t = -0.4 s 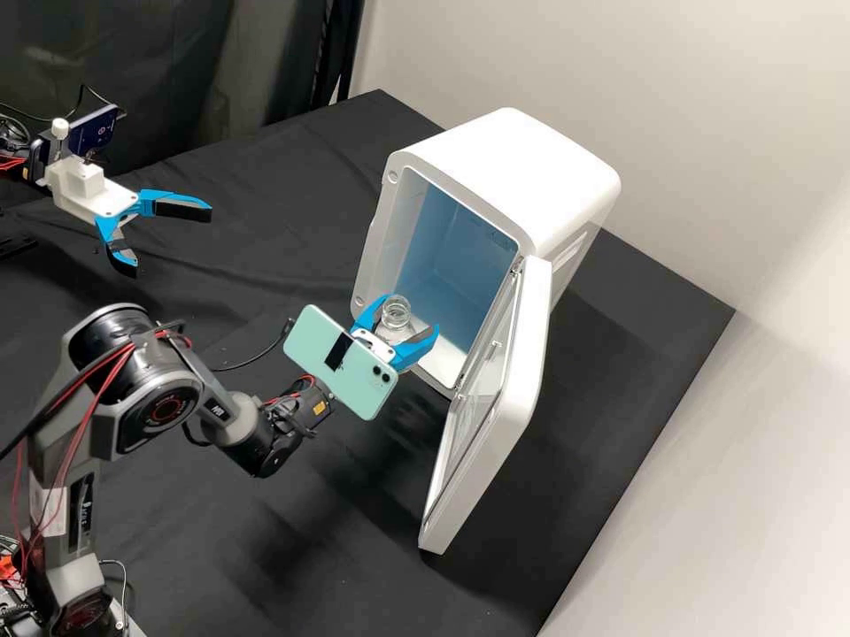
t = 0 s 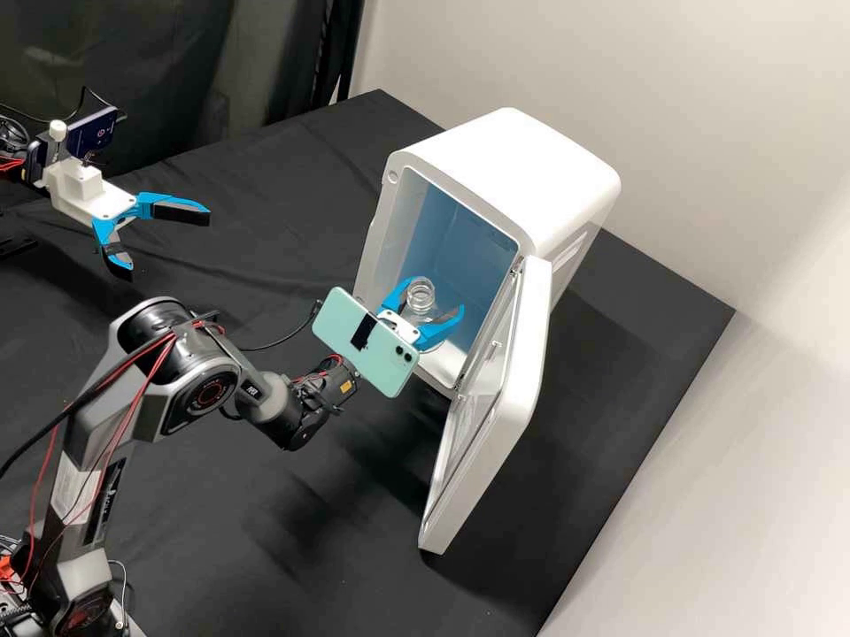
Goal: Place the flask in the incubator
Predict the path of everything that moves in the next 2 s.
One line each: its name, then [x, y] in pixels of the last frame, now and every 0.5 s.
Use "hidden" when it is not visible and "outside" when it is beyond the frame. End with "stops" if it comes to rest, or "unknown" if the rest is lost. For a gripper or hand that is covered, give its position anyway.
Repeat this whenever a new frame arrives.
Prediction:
clear glass flask: [418, 308] [431, 297] [446, 292] [483, 269] [489, 261]
robot's right gripper: [436, 325] [454, 313] [498, 298] [497, 284] [458, 294]

